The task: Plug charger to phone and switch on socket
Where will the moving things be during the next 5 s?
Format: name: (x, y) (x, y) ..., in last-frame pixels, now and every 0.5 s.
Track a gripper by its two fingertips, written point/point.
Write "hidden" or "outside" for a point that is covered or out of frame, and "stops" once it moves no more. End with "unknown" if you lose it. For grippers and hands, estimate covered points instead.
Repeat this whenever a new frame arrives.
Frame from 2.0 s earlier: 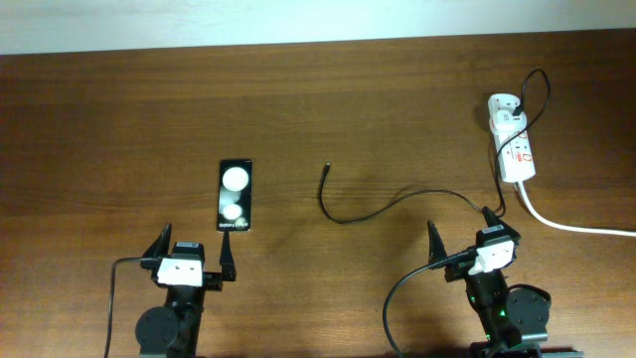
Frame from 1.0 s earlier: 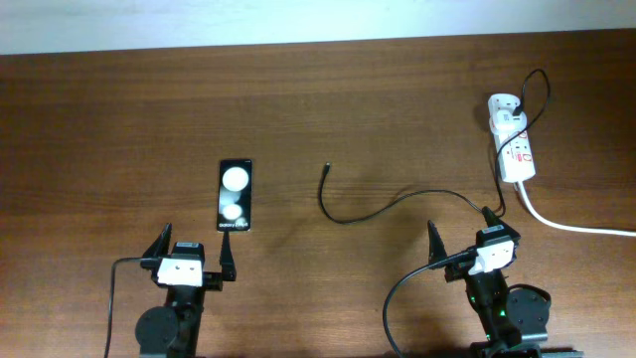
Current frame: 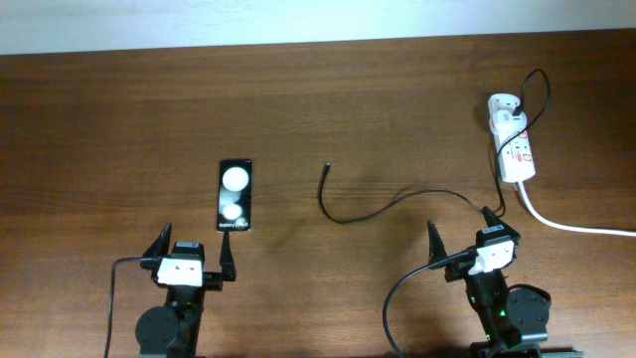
robot's left gripper: (171, 225)/(225, 228) (180, 223)/(233, 230) (178, 203)/(232, 212) (189, 175)/(239, 181) (217, 155)/(259, 159) (211, 195)/(253, 193) (214, 195)/(255, 191) (219, 198)/(255, 195) (221, 197)/(253, 194) (219, 203)/(251, 200) (223, 193)/(255, 190)

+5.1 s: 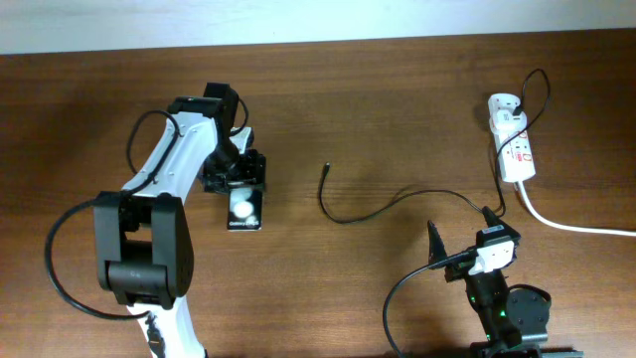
black Galaxy flip phone: (246, 194) (274, 194) (289, 202) (298, 195) (292, 175) (272, 164) stops
robot's left gripper: (232, 193)/(263, 190) (265, 196)/(292, 188) (277, 212)/(302, 196) (297, 203)/(314, 177) (282, 183)/(289, 148) (270, 175)/(272, 138) stops
robot's right gripper: (431, 221)/(482, 208) (431, 221)/(482, 208) (431, 221)/(482, 208) (431, 221)/(482, 208) (431, 221)/(482, 208) (431, 221)/(482, 208) (431, 221)/(482, 208) (431, 221)/(482, 208) (431, 221)/(482, 208) (430, 221)/(481, 207) (411, 214)/(455, 194)

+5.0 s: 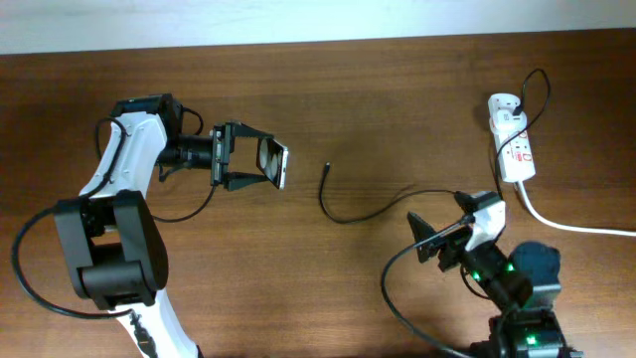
black Galaxy flip phone: (272, 163) (272, 165) (277, 172) (291, 185) (301, 192) (303, 191) (326, 185) (372, 154) (365, 128) (341, 127) (313, 124)
robot's left gripper: (270, 175)/(272, 138) (270, 175)/(272, 138) (271, 189)/(282, 155) (281, 199)/(296, 167) (297, 205)/(313, 175) (297, 205)/(313, 175) (295, 209)/(316, 167) (304, 186)/(328, 151) (335, 147)/(347, 110) (336, 136)/(340, 121) (337, 129)/(338, 125)
robot's right gripper: (411, 214)/(455, 194) (386, 207)/(415, 185) (360, 190)/(382, 188) (301, 183)/(323, 192) (309, 191)/(320, 196) (310, 186)/(312, 188) (319, 181)/(319, 181) (406, 162)/(407, 162) (355, 132)/(355, 132) (346, 123)/(346, 124) (343, 122)/(341, 130)

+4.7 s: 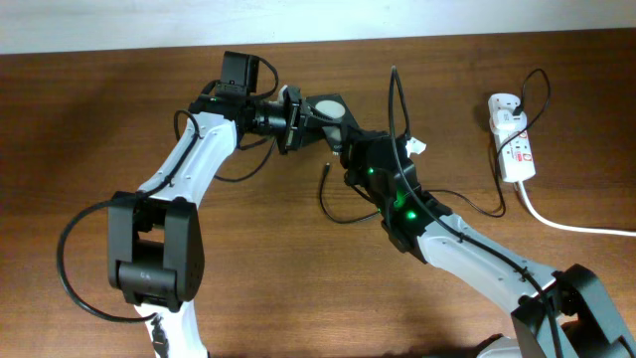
black Galaxy flip phone: (338, 129) (297, 121) (256, 113) (232, 108) (230, 107) (246, 110) (270, 116) (294, 122) (310, 123) (315, 121) (317, 120)
black charger cable: (447, 191) (447, 191) (447, 191) (447, 191) (454, 192) (461, 194) (465, 196) (468, 198) (454, 194) (441, 190) (439, 189)
robot's left gripper: (337, 131)/(339, 124) (305, 127)/(305, 125) (264, 116)/(264, 115) (232, 109)/(232, 108) (228, 108)/(228, 107) (249, 113)/(249, 112) (250, 113)/(250, 112) (277, 121)/(277, 121) (314, 130)/(314, 129) (314, 125)/(314, 125) (318, 126)/(318, 126)
robot's right gripper: (343, 126)/(343, 126) (353, 117)/(354, 123) (353, 164)/(359, 166) (322, 169)/(330, 170) (332, 174)/(333, 174) (366, 183)/(366, 183) (359, 195)/(368, 194) (394, 172)/(394, 172) (350, 205)/(350, 205) (322, 183)/(323, 183) (321, 183)/(321, 183)

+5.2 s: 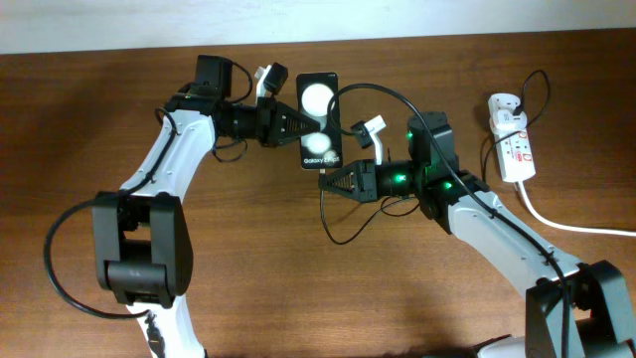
black Galaxy flip phone: (319, 120) (320, 120) (321, 120) (322, 118) (322, 117) (307, 137) (296, 162) (291, 176) stops
black charger cable: (439, 189) (440, 188) (441, 187) (442, 187) (442, 187) (436, 194) (430, 196) stops
robot's left gripper: (319, 127)/(319, 126) (319, 127)/(319, 127) (321, 128)/(321, 127) (322, 127)/(322, 126) (322, 126)/(322, 126) (309, 137)/(309, 137) (291, 176)/(292, 176) (288, 184)/(295, 180) (263, 178)/(289, 171) (206, 124)/(245, 121) (195, 142)/(248, 137)
robot's right gripper: (321, 183)/(321, 183) (321, 181)/(321, 181) (329, 180)/(329, 180) (331, 177)/(331, 177) (331, 175)/(332, 175) (339, 163)/(342, 160) (354, 184)/(383, 185) (366, 176)/(402, 175) (367, 176)/(402, 175) (382, 183)/(414, 181) (393, 179)/(428, 175)

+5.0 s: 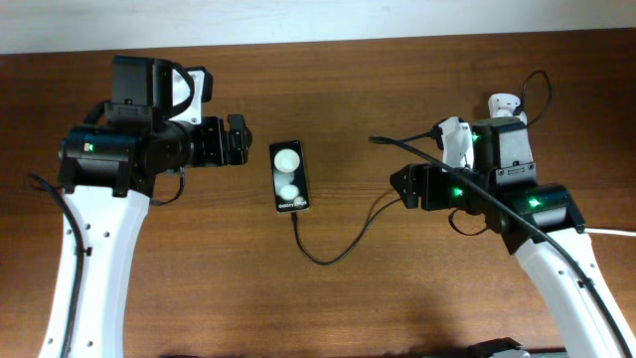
robot's right gripper: (393, 179)/(428, 175) (392, 180)/(431, 175) (393, 179)/(431, 176) (491, 157)/(491, 157) (555, 129)/(555, 129) (563, 137)/(563, 137) (539, 127)/(539, 127) (523, 130)/(523, 130) (519, 134)/(519, 134) (522, 130)/(522, 130) (519, 135)/(519, 135)

